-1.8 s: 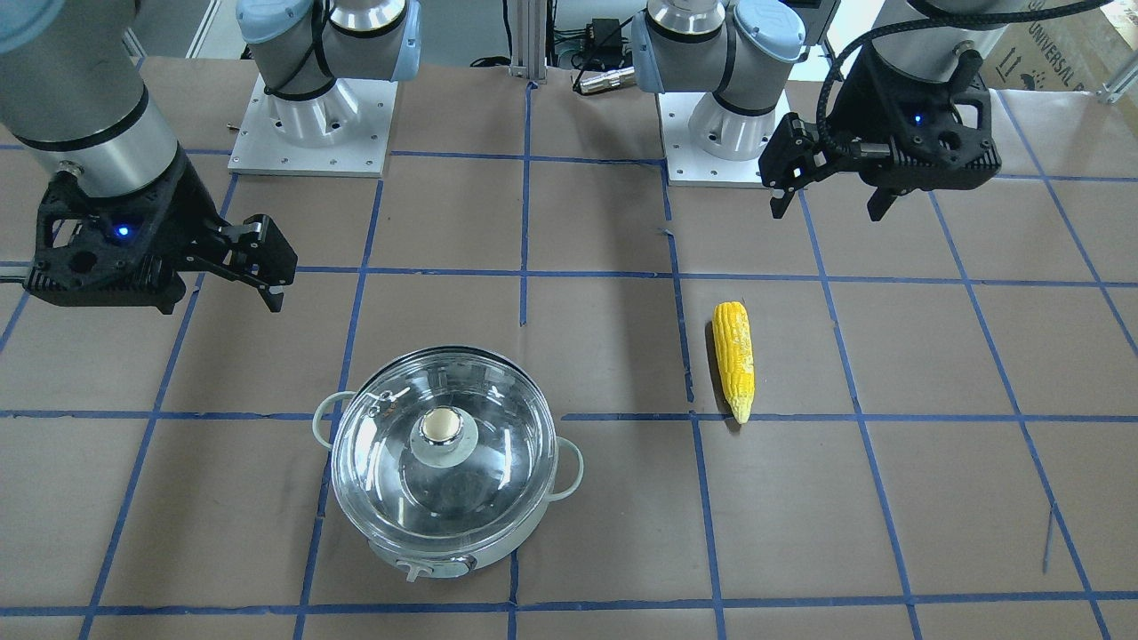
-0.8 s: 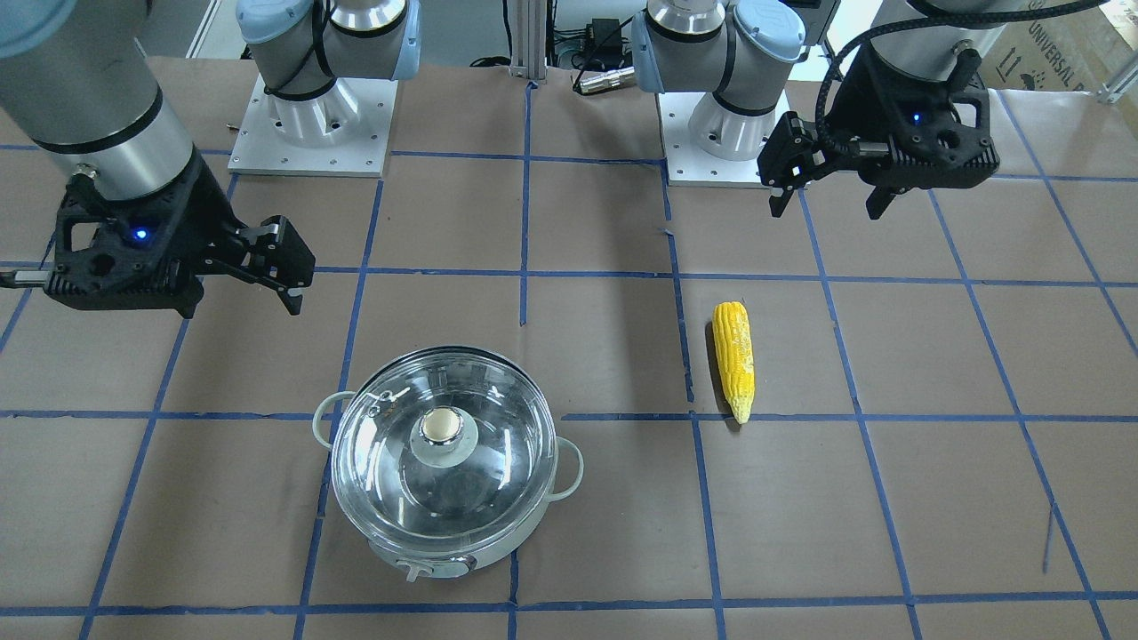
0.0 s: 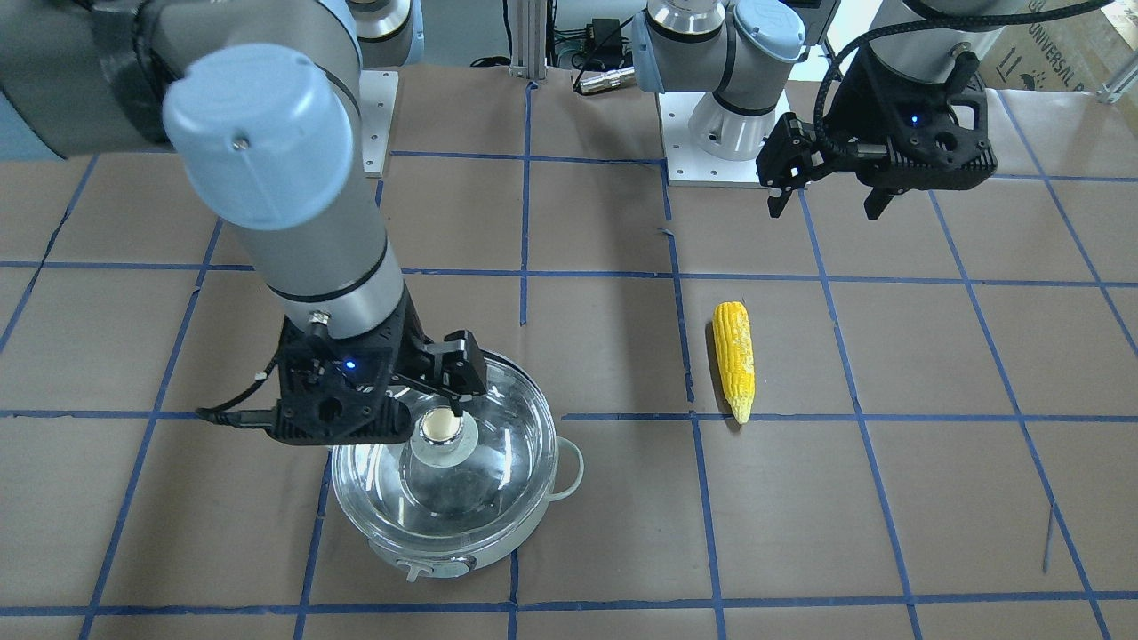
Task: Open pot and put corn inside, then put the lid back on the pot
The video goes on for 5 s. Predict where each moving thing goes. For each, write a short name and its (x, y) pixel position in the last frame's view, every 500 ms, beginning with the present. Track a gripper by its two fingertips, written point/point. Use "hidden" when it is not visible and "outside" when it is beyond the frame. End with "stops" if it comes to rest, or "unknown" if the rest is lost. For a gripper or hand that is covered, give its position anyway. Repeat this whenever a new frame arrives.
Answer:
glass pot lid: (443, 443) (443, 443) (443, 443) (443, 443) (443, 443) (443, 443) (443, 443) (438, 441) (396, 427) (323, 400) (274, 363)
robot's left gripper: (861, 218)/(773, 216) (861, 218)/(773, 216) (861, 218)/(773, 216) (861, 218)/(773, 216) (861, 218)/(772, 216) (860, 218)/(772, 216) (860, 218)/(772, 216) (860, 218)/(772, 216) (860, 218)/(772, 216) (855, 220)/(768, 218) (820, 253)/(745, 249)
robot's right gripper: (446, 405)/(351, 407) (480, 457)/(392, 457) (472, 463)/(386, 460) (473, 456)/(389, 451) (477, 452)/(394, 447) (477, 451)/(395, 445) (474, 449)/(399, 445) (457, 441)/(415, 438) (443, 430)/(398, 427) (378, 403)/(328, 397) (244, 342)/(189, 337)

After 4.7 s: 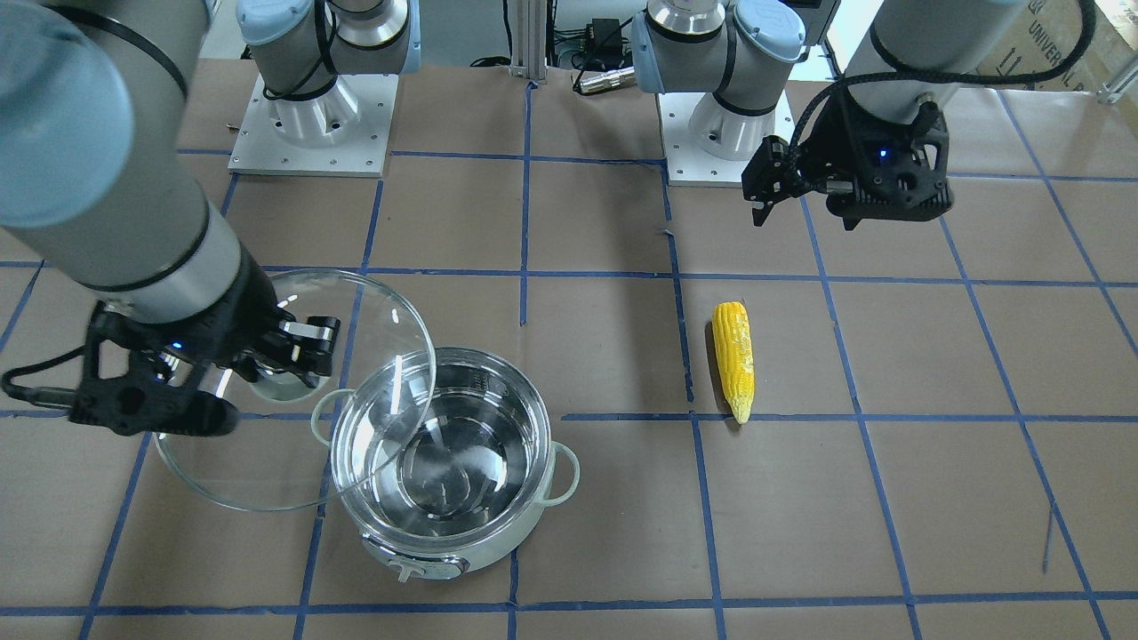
glass pot lid: (293, 389) (260, 345) (228, 301) (211, 280) stops
yellow corn cob: (733, 361) (733, 361) (733, 361) (733, 361) (733, 361) (703, 373) (651, 393) (598, 414) (539, 439) (472, 468) (465, 465)
robot's left gripper: (843, 225)/(760, 222) (808, 277)/(737, 271) (788, 325)/(727, 322) (762, 347)/(704, 345) (757, 366)/(704, 362) (741, 366)/(716, 364) (728, 374)/(710, 372) (656, 383)/(634, 381) (534, 432)/(512, 431) (481, 461)/(459, 460) (478, 461)/(446, 459)
robot's right gripper: (321, 382)/(269, 376) (225, 315)/(170, 310) (224, 274)/(174, 269) stops

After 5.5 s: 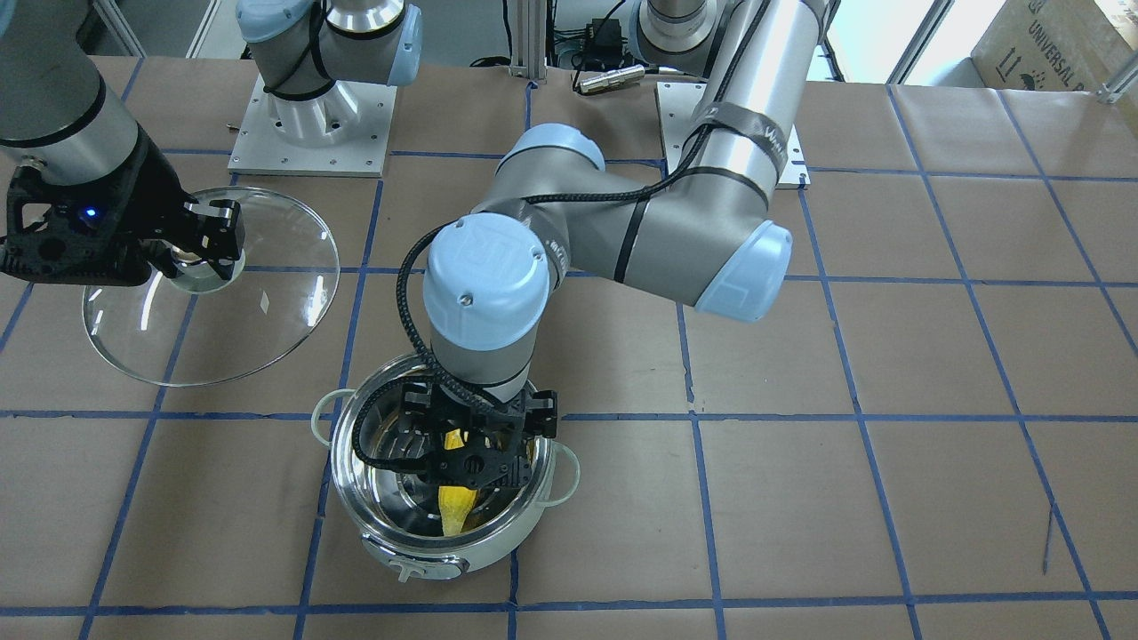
glass pot lid: (212, 284) (251, 291) (310, 329) (381, 387) (425, 424) (428, 429) (431, 435) (433, 440) stops
robot's left gripper: (515, 446)/(434, 442) (622, 415)/(537, 414) (773, 322)/(690, 322) (844, 246)/(756, 245) stops
robot's right gripper: (229, 275)/(180, 272) (247, 274)/(198, 272) (342, 301)/(293, 304) (417, 371)/(369, 378) (451, 423)/(406, 432) (454, 432)/(409, 440) (453, 430)/(409, 439) (454, 435)/(411, 444) (467, 436)/(391, 451) (438, 430)/(346, 446) (299, 372)/(196, 376)

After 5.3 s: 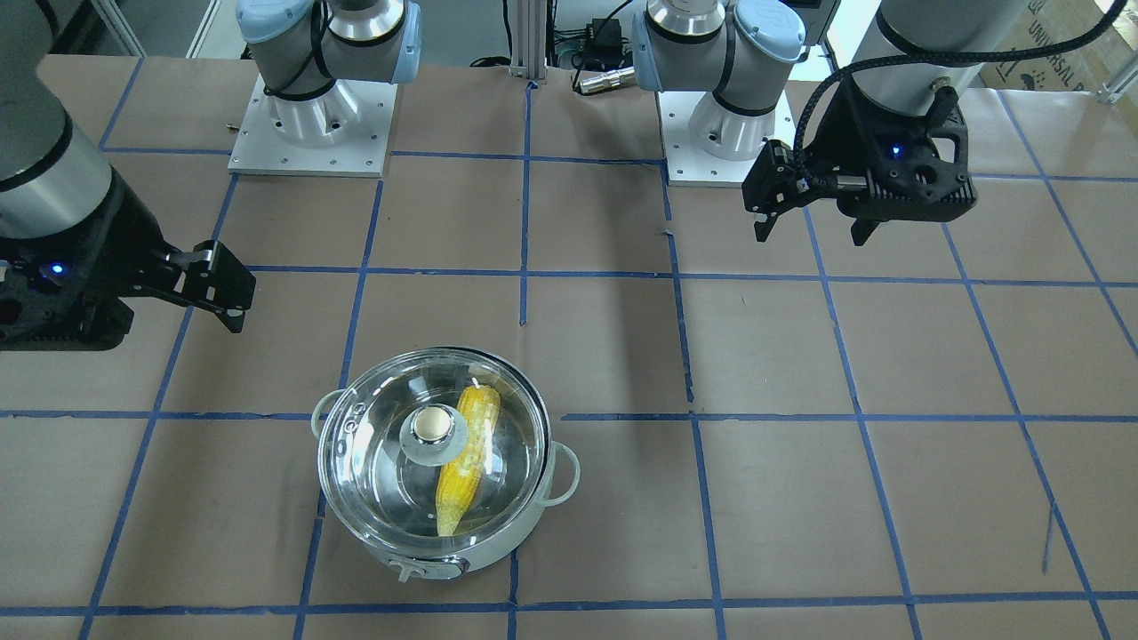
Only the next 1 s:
robot's right gripper: (242, 331)/(139, 331) (242, 297)/(146, 295) (258, 291)/(166, 289)

